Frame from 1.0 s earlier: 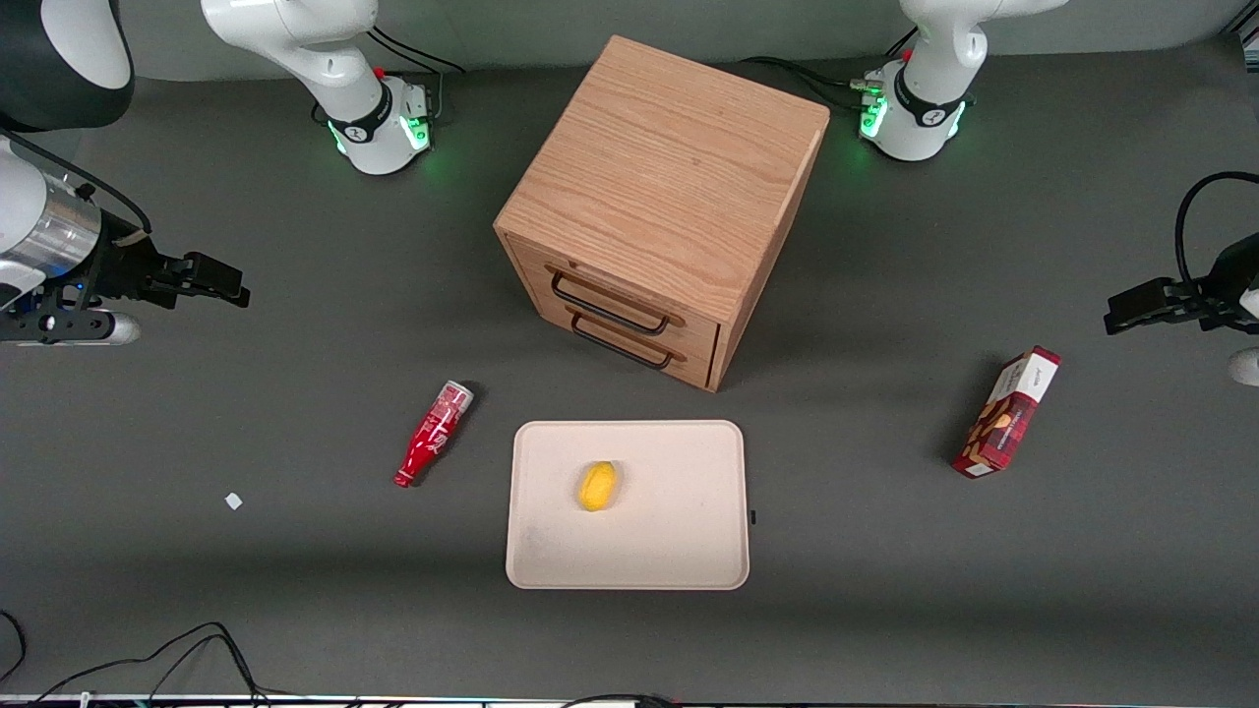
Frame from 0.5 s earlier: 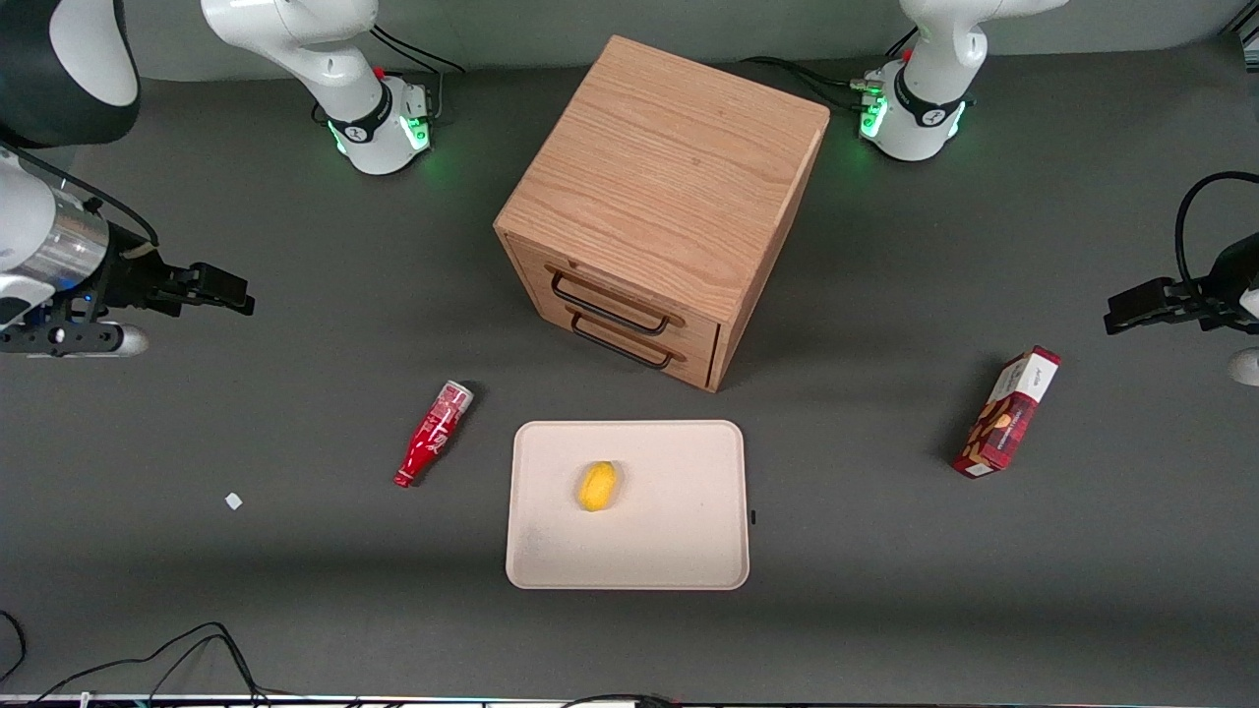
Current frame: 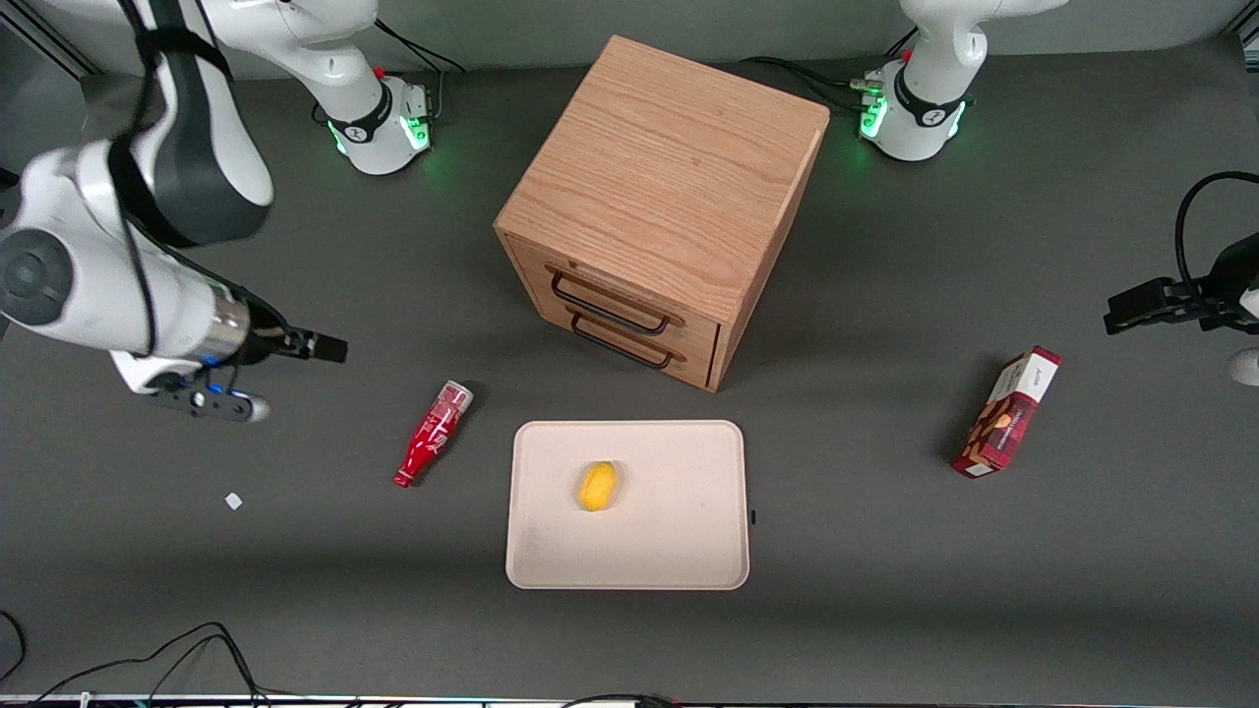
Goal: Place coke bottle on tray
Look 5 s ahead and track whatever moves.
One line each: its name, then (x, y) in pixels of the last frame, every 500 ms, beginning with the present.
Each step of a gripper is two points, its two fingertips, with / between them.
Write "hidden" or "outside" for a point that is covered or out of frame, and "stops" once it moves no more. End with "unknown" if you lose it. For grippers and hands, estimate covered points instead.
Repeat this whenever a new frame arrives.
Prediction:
red coke bottle: (435, 431) (435, 431) (435, 431) (435, 431) (435, 431) (435, 431) (439, 435) (429, 430) (382, 390) (404, 413) (425, 436)
gripper: (280, 343)/(341, 354) (330, 380)/(381, 405) (388, 399)/(431, 427) (413, 417)/(452, 445) (419, 421)/(457, 449) (424, 422)/(456, 446) (429, 427)/(452, 443) (419, 423)/(443, 440) (364, 377)/(393, 395) (302, 347)/(337, 366) (365, 408)/(399, 424)

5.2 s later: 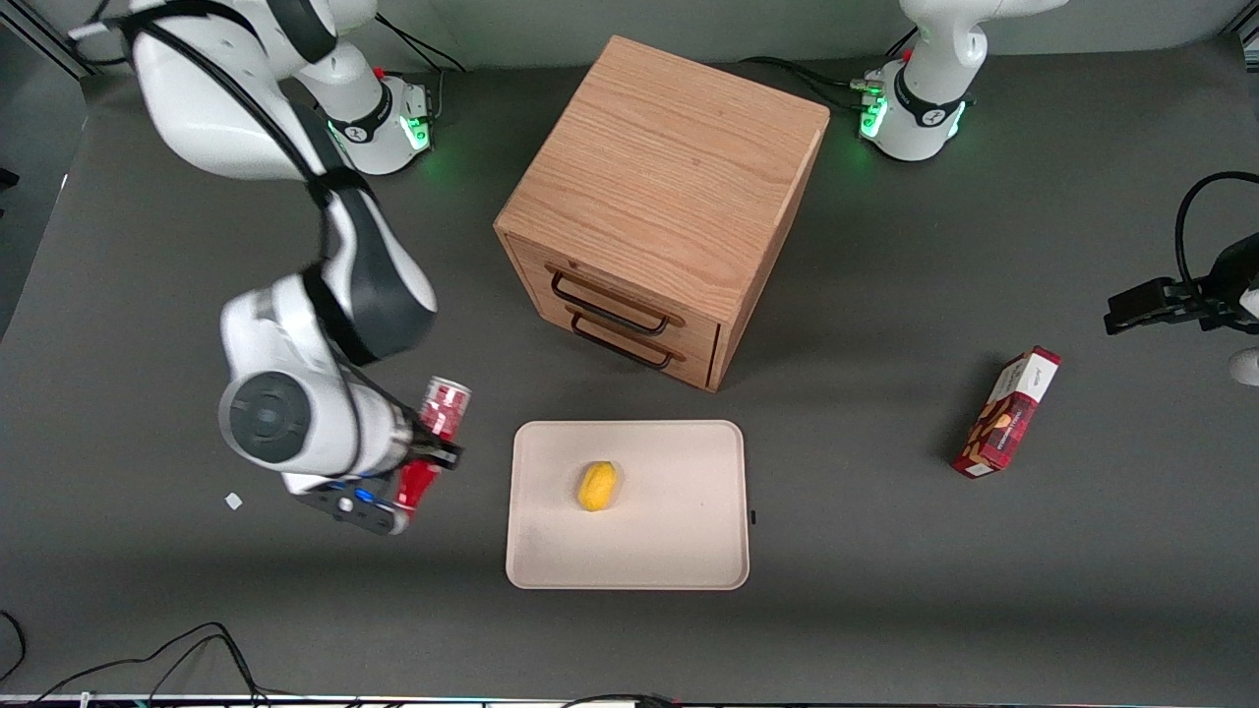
red coke bottle: (433, 444) (493, 482) (523, 498) (526, 501) (533, 501) (537, 501) (537, 501) (544, 500) (553, 500) stops
gripper: (413, 435)/(447, 449) (494, 487)/(526, 493) (507, 493)/(538, 496) (507, 497)/(538, 500) (495, 499)/(549, 504) (495, 499)/(549, 504) (497, 498)/(551, 504) (439, 473)/(497, 484) (324, 409)/(388, 419) (250, 352)/(314, 359) (223, 308)/(286, 316)

